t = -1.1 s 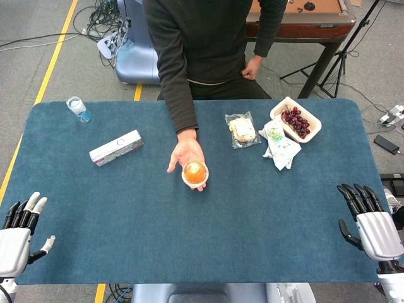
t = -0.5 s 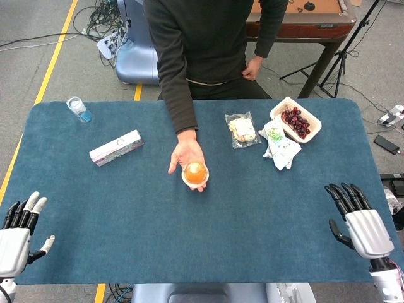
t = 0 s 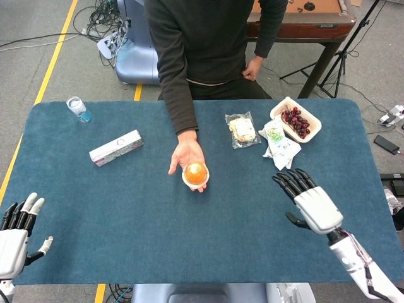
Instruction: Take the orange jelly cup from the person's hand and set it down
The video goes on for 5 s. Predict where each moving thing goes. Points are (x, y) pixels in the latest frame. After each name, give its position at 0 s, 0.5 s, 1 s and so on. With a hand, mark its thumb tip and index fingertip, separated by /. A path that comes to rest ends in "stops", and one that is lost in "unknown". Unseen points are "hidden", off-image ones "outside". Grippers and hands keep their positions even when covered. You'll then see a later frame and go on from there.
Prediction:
orange jelly cup: (196, 175) (195, 174) (195, 174) (195, 174) (196, 171) (217, 166) (245, 165) (256, 174) (254, 179) stops
left robot hand: (51, 237)/(43, 199) (50, 238)/(42, 200) (48, 239)/(40, 200) (46, 240)/(37, 202) (44, 240)/(35, 202) (46, 240)/(36, 202) (48, 240)/(39, 201) (48, 240)/(39, 202) (46, 240)/(37, 202) (46, 239)/(37, 200) (53, 235)/(45, 197)
right robot hand: (287, 213)/(273, 177) (238, 202)/(218, 166) (209, 192)/(188, 158) (198, 186)/(182, 160) (195, 181)/(185, 163) (214, 174)/(206, 157) (242, 172)/(235, 155) (253, 180)/(247, 164) (257, 184)/(249, 164) (285, 183)/(274, 160) (329, 203)/(320, 180)

